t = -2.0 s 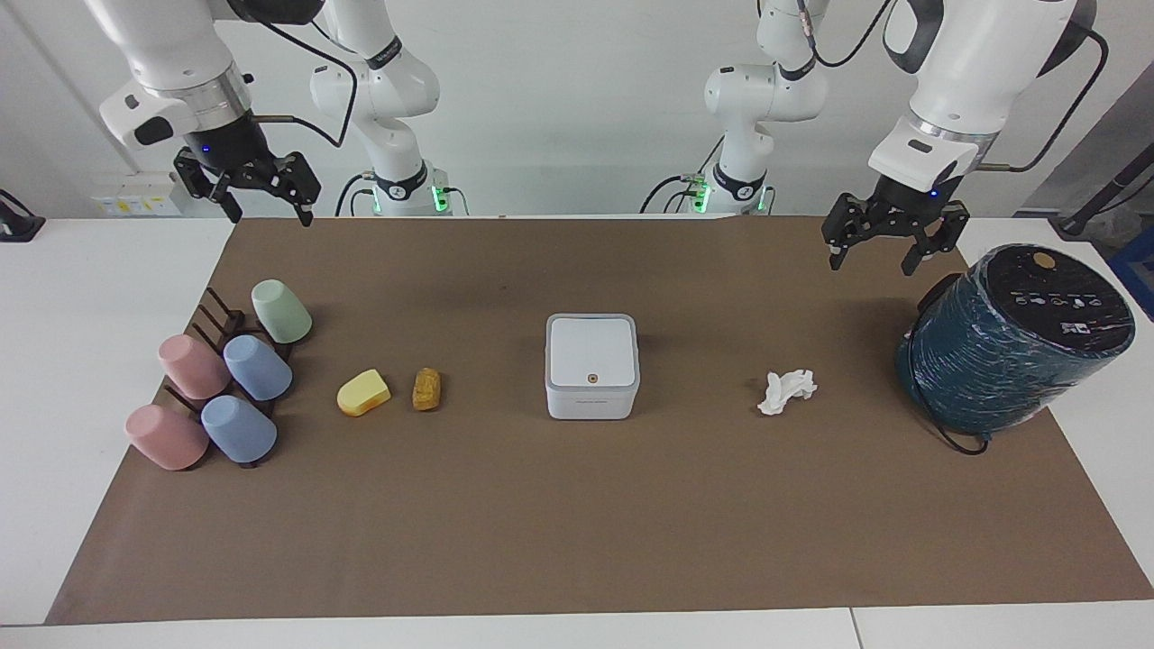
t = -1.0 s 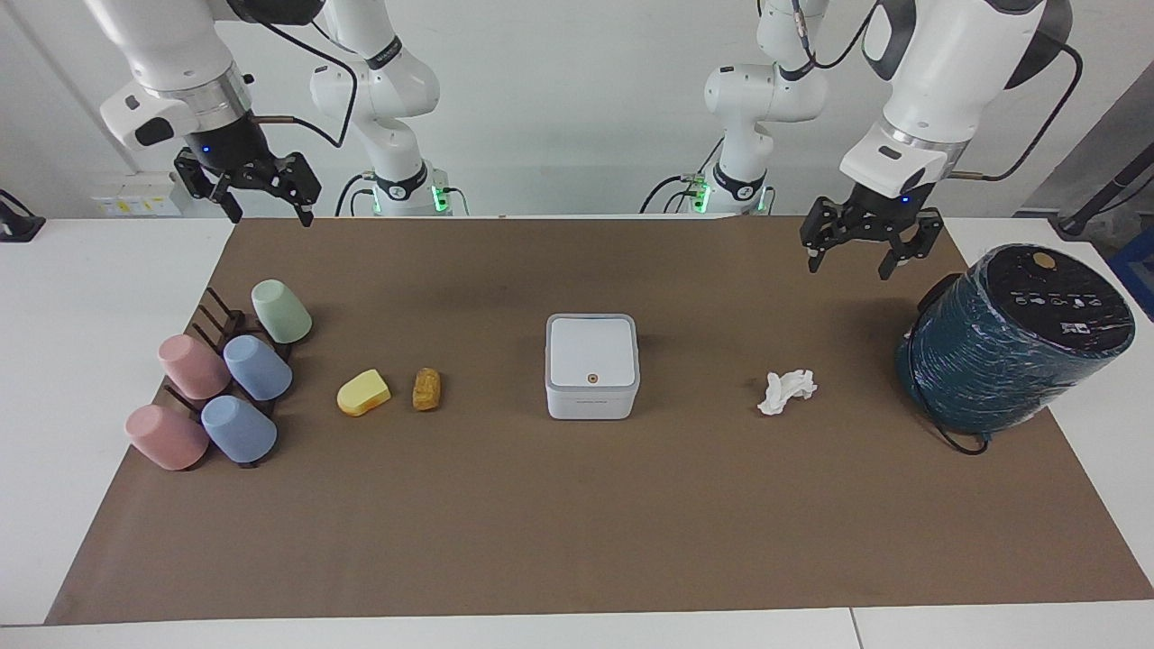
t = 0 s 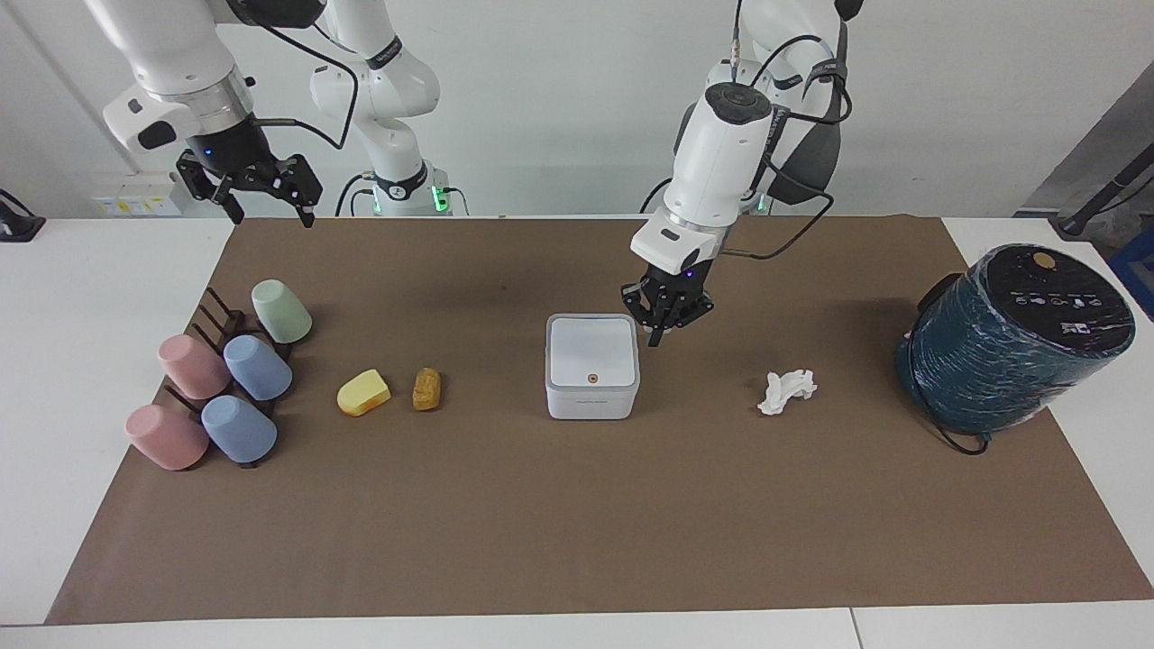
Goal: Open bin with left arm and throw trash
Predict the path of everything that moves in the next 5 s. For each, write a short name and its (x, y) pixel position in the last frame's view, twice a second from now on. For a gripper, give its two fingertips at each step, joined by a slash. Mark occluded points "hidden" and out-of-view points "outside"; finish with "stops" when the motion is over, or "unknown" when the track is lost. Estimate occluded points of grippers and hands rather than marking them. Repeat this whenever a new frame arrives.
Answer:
yellow cake piece: (362, 391) (362, 391) (362, 391) (362, 391) (362, 391) (362, 391) (362, 391) (362, 392) (362, 393) (361, 390) (414, 369)
robot's left gripper: (652, 343)/(653, 343) (623, 354)/(624, 354) (604, 370)/(605, 370) (597, 371)/(597, 371) (599, 362)/(600, 362) (659, 332)/(659, 332) (724, 340)/(734, 339) (792, 376)/(850, 374) (776, 385)/(830, 387) (765, 389)/(818, 396) (764, 394)/(809, 402)
robot's right gripper: (241, 219)/(307, 223) (246, 224)/(310, 228) (246, 224)/(310, 227) (246, 224)/(310, 227) (246, 224)/(311, 227) (247, 236)/(312, 239) (308, 328)/(368, 327) (336, 396)/(388, 398) (347, 398)/(374, 400) (355, 395)/(361, 395) (391, 371)/(397, 371)

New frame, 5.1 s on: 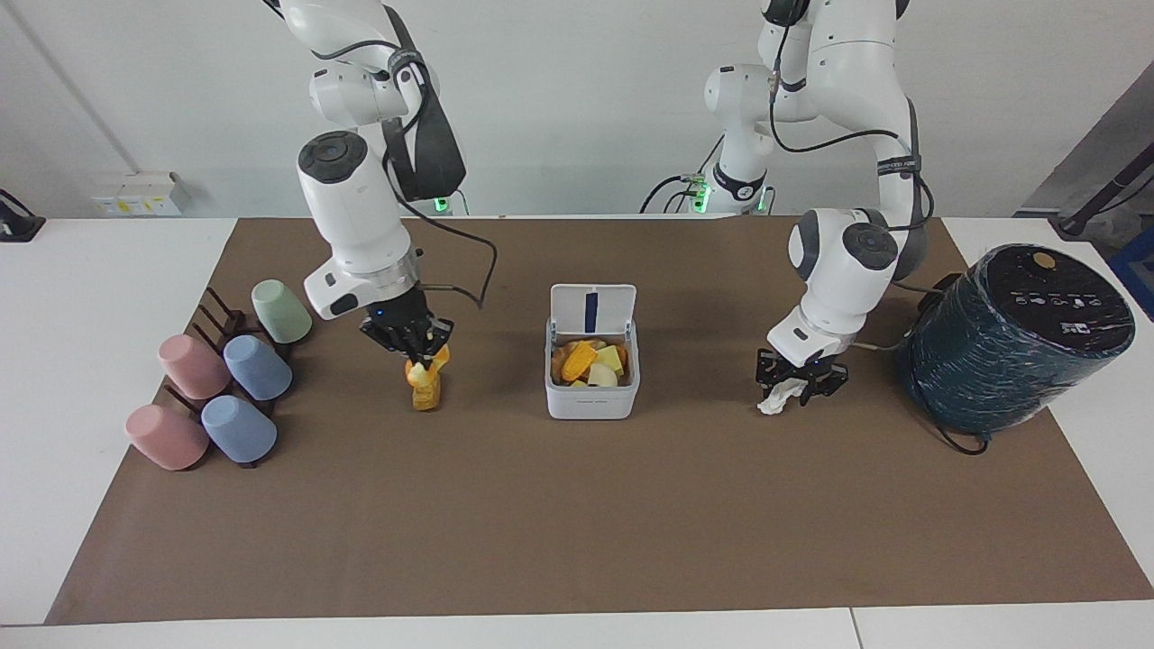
yellow cake piece: (426, 364) (521, 359) (565, 362) stops
crumpled white tissue: (783, 393) (777, 393) (761, 388) (728, 381) (697, 377) (664, 374) (633, 366) (605, 355) (603, 349) stops
robot's left gripper: (766, 395)/(805, 403) (783, 402)/(785, 402) (770, 393)/(771, 393) (733, 383)/(734, 384) (707, 379)/(709, 379) (687, 381)/(689, 381) (611, 358)/(613, 358) (595, 352)/(603, 352) (584, 350)/(619, 349) (636, 361)/(673, 357) (733, 369)/(772, 362)
robot's right gripper: (416, 367)/(422, 367) (521, 354)/(527, 353) (570, 359)/(576, 358) (560, 357)/(595, 354) (547, 354)/(602, 350) (433, 386)/(494, 388) (359, 409)/(416, 407) (366, 402)/(419, 399) (385, 383)/(435, 379) (398, 383)/(449, 377) (413, 385)/(442, 380)

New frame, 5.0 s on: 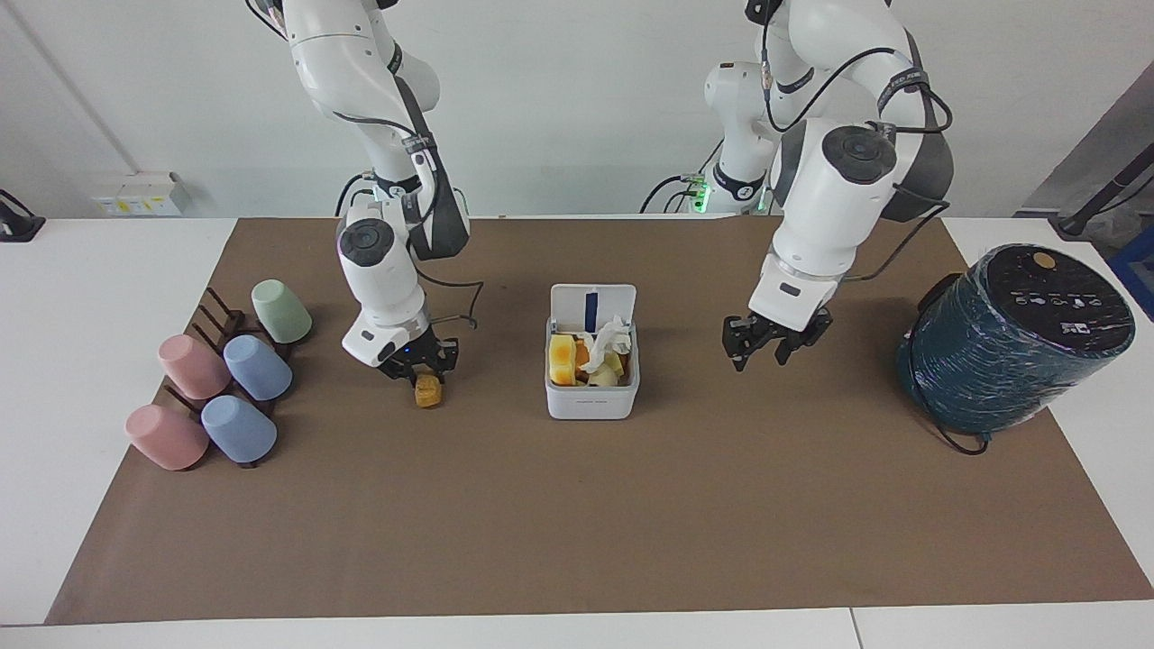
golden brown bread piece: (427, 388) (436, 386) (501, 371) (571, 353) (593, 352) (591, 354) (589, 361) (604, 366) (618, 370) stops
robot's left gripper: (736, 368)/(775, 362) (800, 335)/(846, 333) (813, 283)/(878, 284) (817, 275)/(882, 276) stops
robot's right gripper: (414, 385)/(442, 380) (430, 381)/(452, 380) (495, 367)/(519, 365) (570, 346)/(594, 343) (585, 346)/(607, 344) (584, 346)/(606, 344) (580, 353)/(608, 351) (574, 350)/(625, 345) (572, 329)/(627, 322) (447, 360)/(510, 358) (322, 337)/(387, 342)

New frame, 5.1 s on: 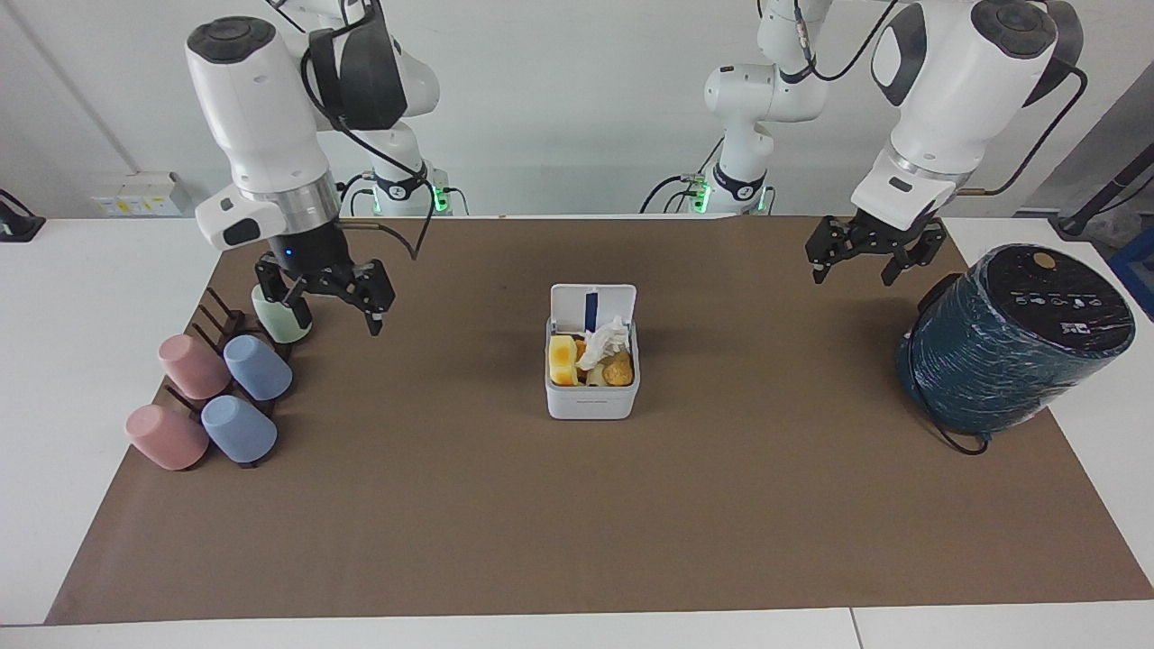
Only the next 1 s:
robot's right gripper: (307, 324)/(372, 330) (221, 256)/(288, 265) (213, 240)/(280, 247)

